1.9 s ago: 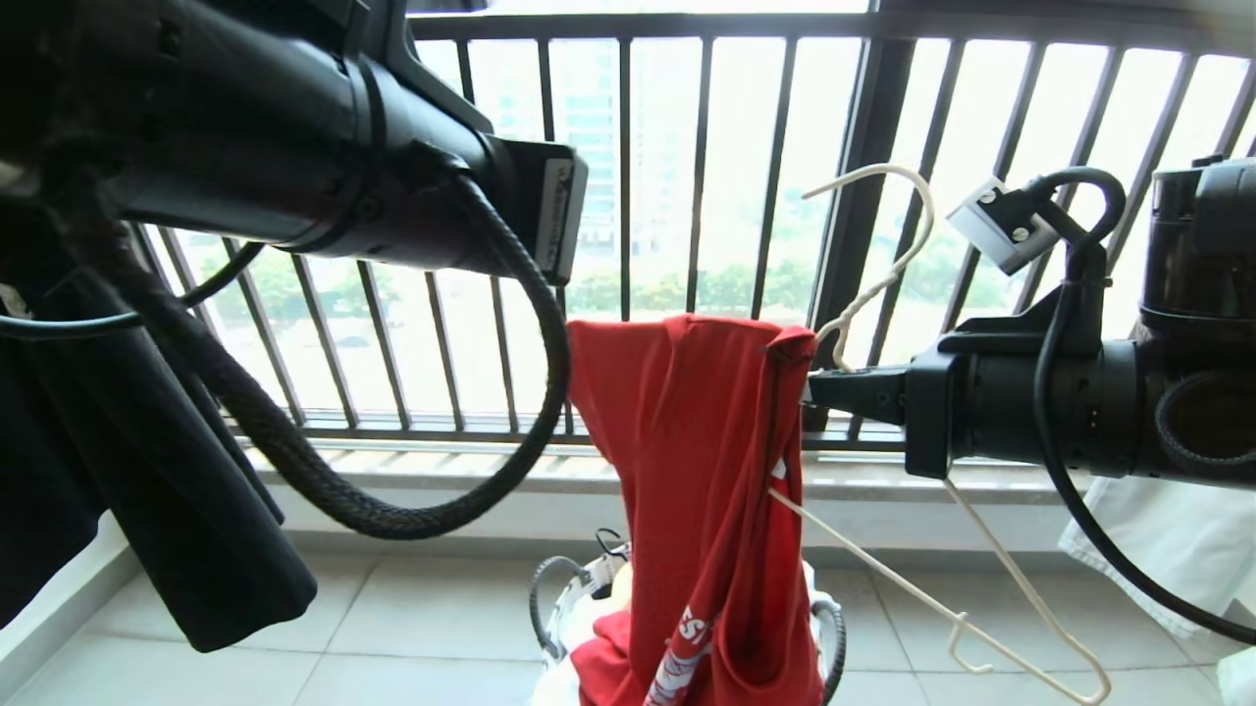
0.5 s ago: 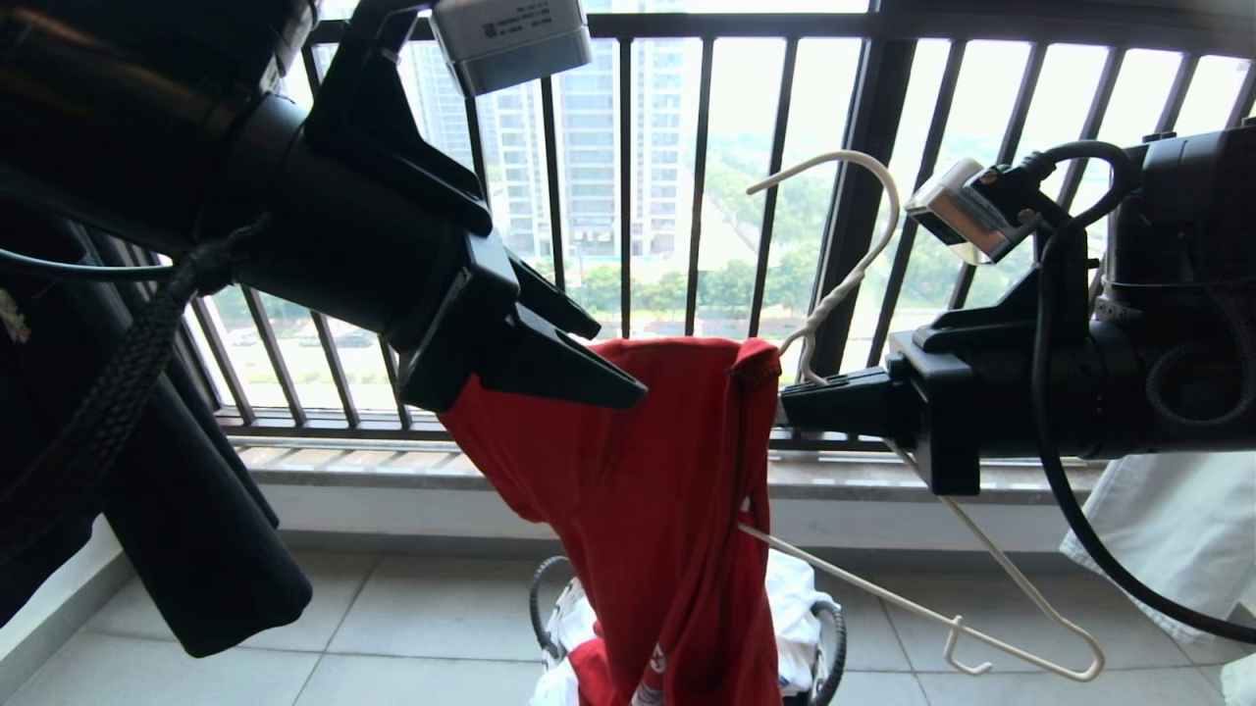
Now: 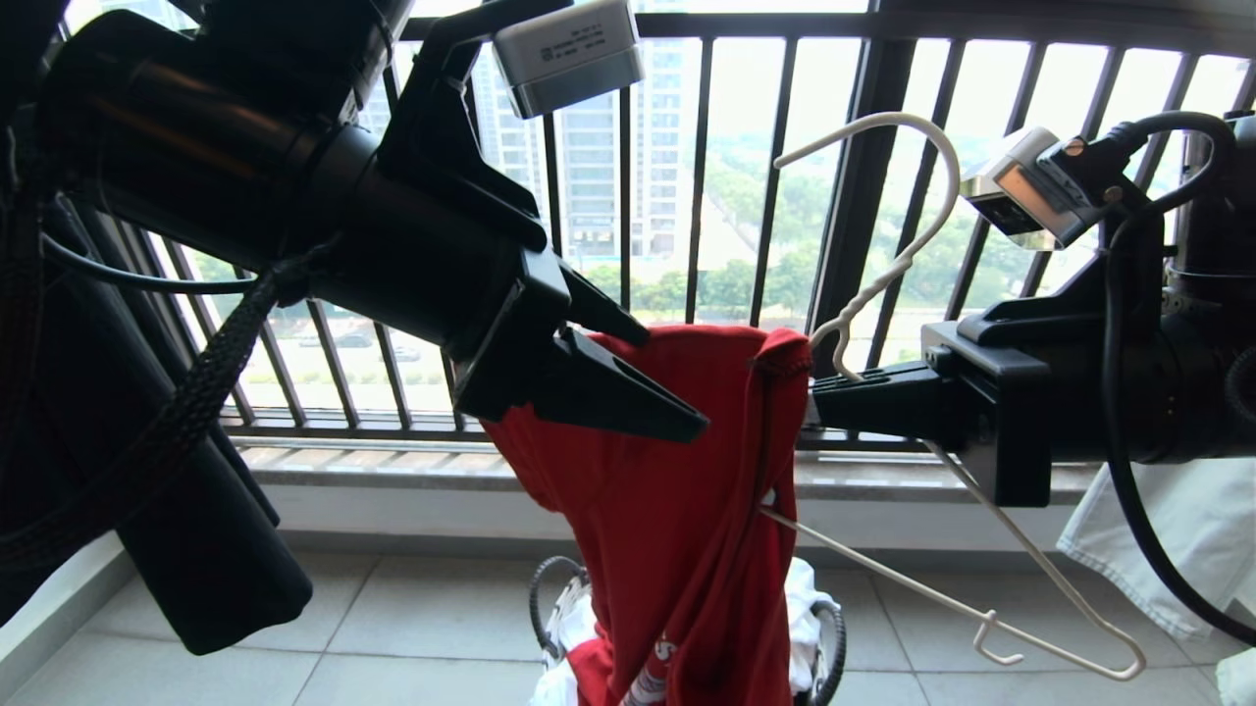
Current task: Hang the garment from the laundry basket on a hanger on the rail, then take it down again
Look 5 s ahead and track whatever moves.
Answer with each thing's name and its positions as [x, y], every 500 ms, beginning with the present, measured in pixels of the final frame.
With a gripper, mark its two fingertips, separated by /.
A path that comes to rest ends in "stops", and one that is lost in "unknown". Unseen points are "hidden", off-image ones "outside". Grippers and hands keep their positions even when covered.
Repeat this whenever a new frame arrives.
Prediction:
red printed T-shirt: [671, 510] [689, 510] [662, 518] [653, 531] [649, 523] [650, 511] [658, 503] [660, 497] [661, 494] [657, 501] [649, 507]
white wire hanger: [805, 428] [822, 417] [795, 438] [793, 460] [795, 453] [800, 438] [810, 422] [814, 413] [816, 410] [815, 417] [804, 418]
robot's left gripper: [648, 329]/[709, 421] [648, 327]/[714, 427] [567, 305]/[624, 449] [584, 314]/[637, 464] [625, 309]/[693, 412] [630, 333]/[696, 432] [639, 342]/[705, 444] [640, 348]/[706, 450] [641, 349]/[706, 452] [655, 376]/[682, 421] [663, 391]/[672, 406]
robot's right gripper: [773, 400]/[773, 397] [778, 408]/[778, 404] [767, 414]/[767, 411] [769, 440]/[768, 437] [776, 429]/[775, 426] [786, 415]/[785, 412] [797, 398]/[795, 396] [803, 389]/[802, 387] stops

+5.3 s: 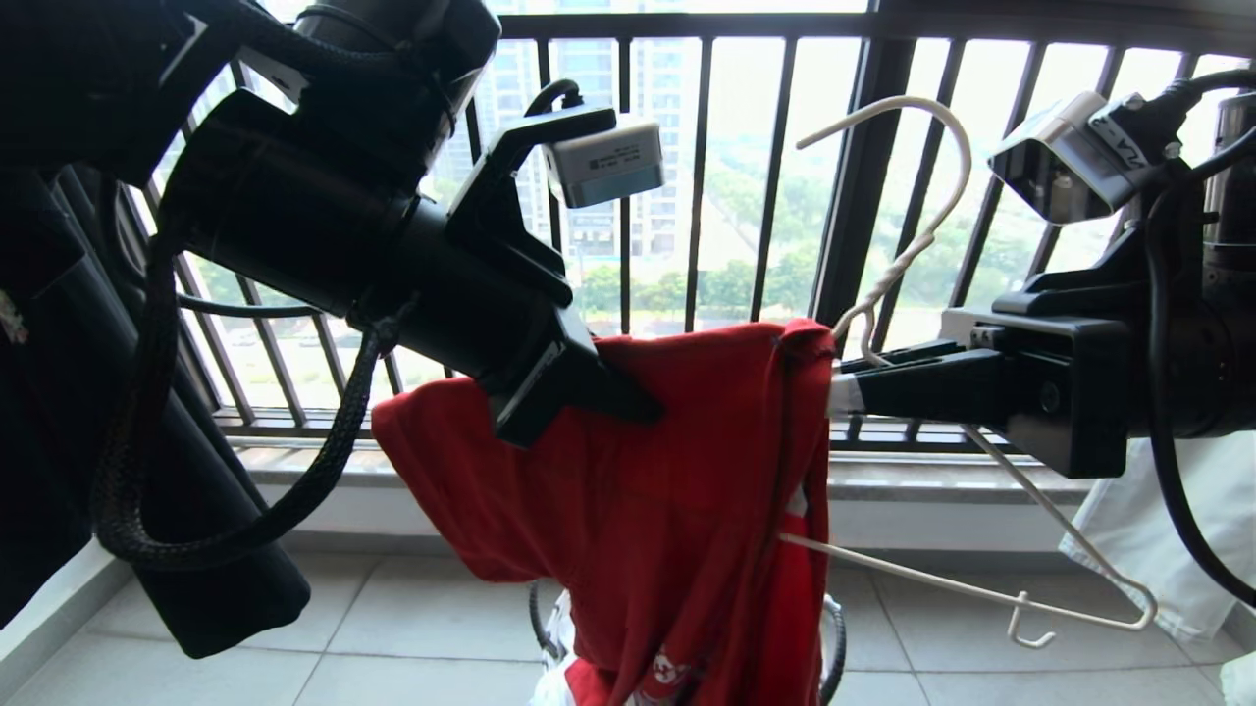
red printed T-shirt: [646, 506] [635, 510] [612, 492] [596, 484] [588, 469] [599, 428] [606, 432] [618, 434] [628, 424] [618, 409] [613, 404]
white wire hanger: [793, 412] [758, 416] [716, 377] [706, 362] [696, 334] [707, 239] [709, 245] [717, 249] [724, 231] [718, 211] [714, 204]
robot's left gripper: [662, 392]/[671, 407] [663, 394]/[669, 404] [649, 374]/[655, 383] [636, 362]/[641, 371] [620, 348]/[625, 357] [640, 267]/[647, 274] [647, 266]/[654, 271] [654, 279]/[661, 285] [660, 266]/[668, 271] [650, 234]/[658, 239] [642, 237]/[651, 242]
robot's right gripper: [806, 383]/[801, 373] [798, 399]/[788, 371] [816, 355]/[811, 337] [872, 272]/[876, 276] [953, 253]/[959, 261] [1088, 255]/[1089, 256] [1163, 273]/[1164, 274] [1172, 295]/[1173, 296] [1112, 371]/[1113, 372] [1002, 461]/[1005, 465] [912, 489]/[929, 505]

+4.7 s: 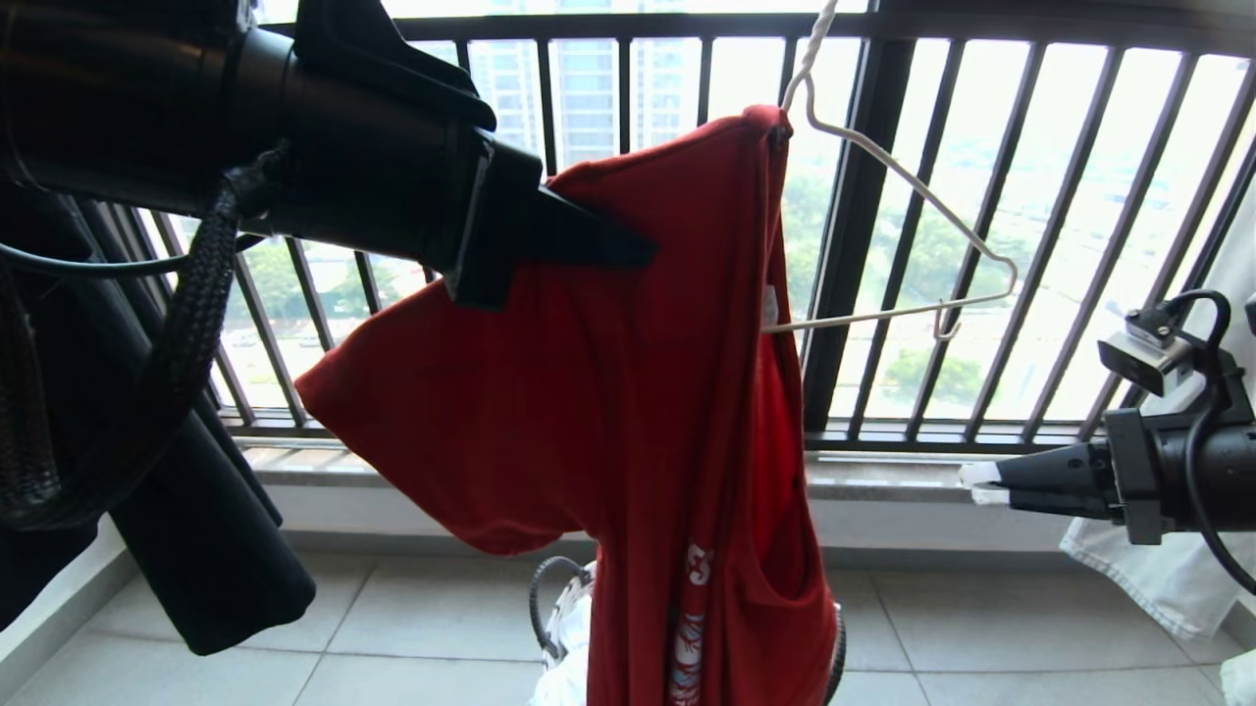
red printed T-shirt: [614, 404] [612, 404] [612, 405] [612, 407] [612, 408] [606, 408] [589, 414] [585, 422] [606, 435] [633, 450] [671, 476]
white wire hanger: [716, 204] [713, 204] [712, 205] [712, 207] [712, 208] [696, 208] [675, 214] [667, 228] [670, 245] [675, 263] [677, 313]
robot's left gripper: [647, 237]/[655, 241] [643, 239]/[651, 244] [645, 254]/[653, 260] [646, 252]/[653, 257] [645, 243]/[653, 248] [628, 240]/[636, 245] [612, 247]/[620, 251] [599, 258]/[607, 262] [592, 252]/[600, 256] [596, 281]/[604, 286] [619, 334]/[627, 339]
robot's right gripper: [966, 474]/[977, 489] [888, 504]/[911, 512] [811, 478]/[862, 470] [785, 482]/[844, 471] [767, 475]/[807, 471] [833, 438]/[835, 438] [871, 391]/[873, 391] [892, 367]/[893, 367] [920, 357]/[922, 357] [935, 317]/[937, 318] [913, 241]/[915, 241]

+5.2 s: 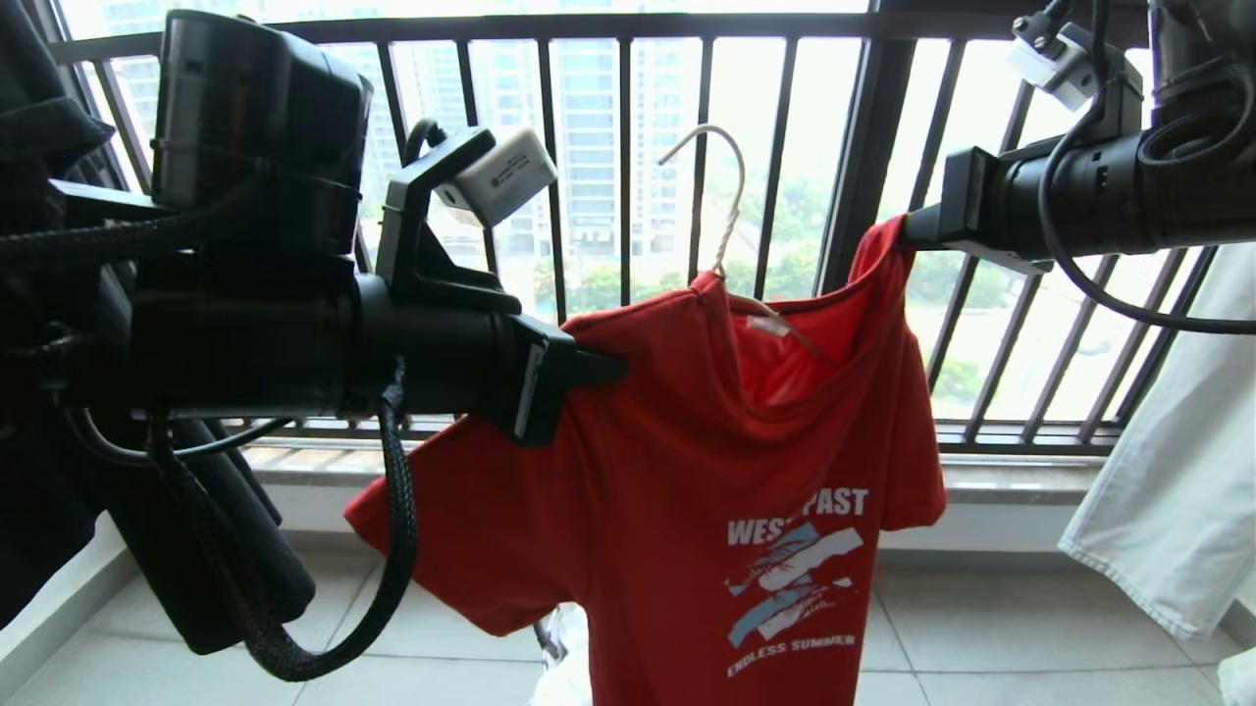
red printed T-shirt: [689, 488] [665, 513] [645, 526] [651, 526] [670, 521] [680, 527] [684, 521] [685, 516] stops
white wire hanger: [677, 339] [664, 376] [664, 384] [675, 381] [682, 385] [701, 397] [696, 388] [696, 385] [697, 384] [699, 383] [691, 375]
robot's left gripper: [619, 359]/[627, 364] [607, 423]/[614, 428] [592, 427]/[599, 433] [609, 438]/[618, 445] [610, 428]/[619, 434] [633, 446]/[642, 453] [629, 424]/[638, 430] [659, 428]/[669, 435] [648, 420]/[657, 426] [638, 416]/[647, 422] [620, 416]/[629, 423]
robot's right gripper: [876, 237]/[877, 238] [839, 262]/[840, 262] [890, 278]/[892, 278] [903, 263]/[905, 262] [918, 253]/[920, 252] [888, 251]/[890, 250] [890, 246]/[892, 244] [838, 250]/[840, 248] [807, 272]/[809, 271] [870, 253]/[872, 253] [904, 259]/[906, 258]

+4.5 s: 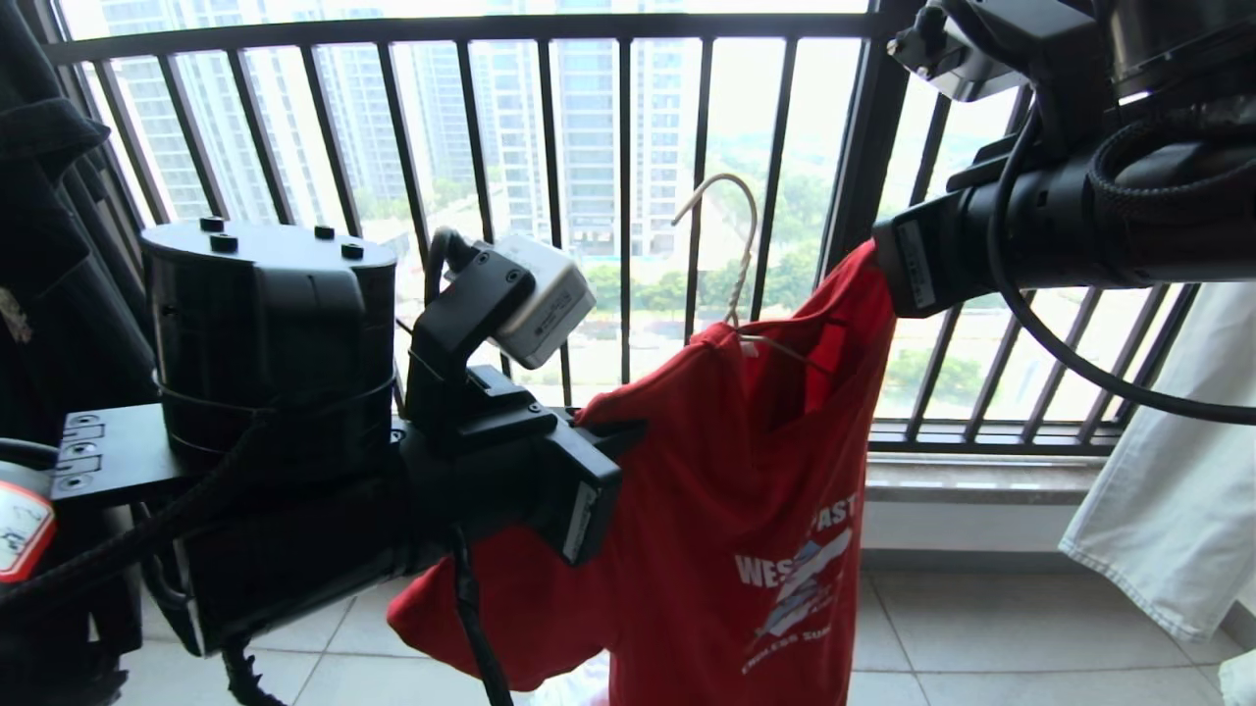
red printed T-shirt: [687, 508] [686, 509] [685, 510] [700, 534] [726, 547] [747, 518] [752, 490] [768, 472] [769, 448] [772, 441] [772, 437]
white wire hanger: [699, 382] [691, 375] [683, 367] [710, 409] [735, 450] [759, 408] [762, 353] [789, 349] [789, 289] [795, 277] [798, 271]
robot's left gripper: [636, 414]/[645, 421] [620, 415]/[629, 422] [613, 405]/[622, 412] [638, 437]/[647, 444] [669, 482]/[677, 490] [710, 425]/[721, 430] [714, 397]/[725, 402] [745, 397]/[757, 401] [748, 342]/[760, 345] [750, 339]/[763, 342] [764, 332]/[778, 336]
robot's right gripper: [874, 252]/[876, 251] [905, 260]/[907, 259] [904, 274]/[906, 274] [873, 271]/[876, 270] [872, 275]/[874, 273] [863, 263]/[865, 261] [842, 241]/[844, 239] [837, 165]/[840, 163] [835, 160]/[838, 158] [851, 136]/[854, 134] [848, 118]/[851, 116]

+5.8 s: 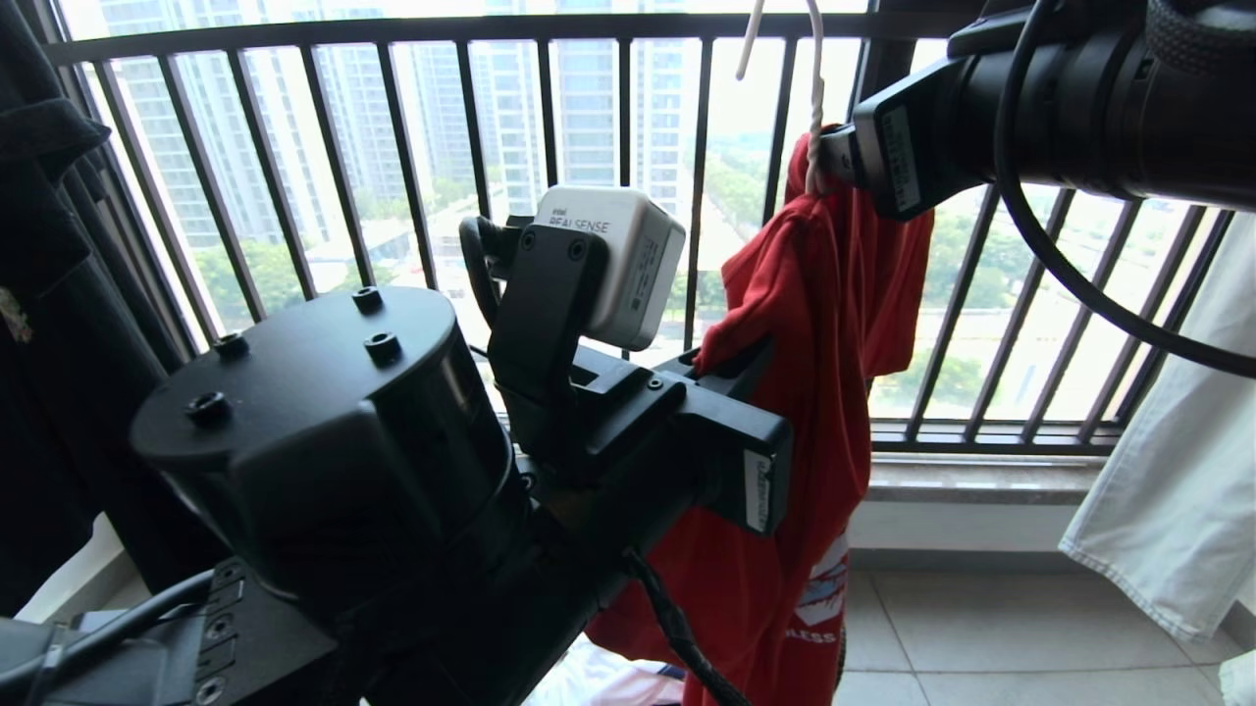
red printed T-shirt: [767, 431] [769, 429] [770, 426] [770, 423] [766, 420] [762, 416] [757, 410] [757, 408] [775, 427] [788, 461] [746, 467]
white wire hanger: [795, 261] [799, 257] [803, 252] [806, 248] [801, 240] [796, 233] [793, 220] [793, 214] [816, 235] [846, 276] [820, 280]
robot's left gripper: [766, 335]/[780, 339] [764, 331]/[778, 334] [764, 327]/[779, 330] [763, 325]/[778, 329] [762, 320]/[777, 324] [757, 306]/[772, 309] [752, 290]/[766, 293] [755, 292]/[770, 294] [788, 312]/[803, 314] [765, 373]/[779, 377] [719, 367]/[730, 371]
robot's right gripper: [805, 146]/[915, 86] [816, 155]/[954, 78] [839, 137]/[995, 52] [858, 131]/[1022, 43] [866, 136]/[1032, 45] [860, 178]/[1019, 84] [864, 235]/[1018, 129] [1023, 281]/[1117, 206] [1184, 245]/[1186, 242] [1139, 232]/[1141, 230] [1106, 351]/[1158, 274]

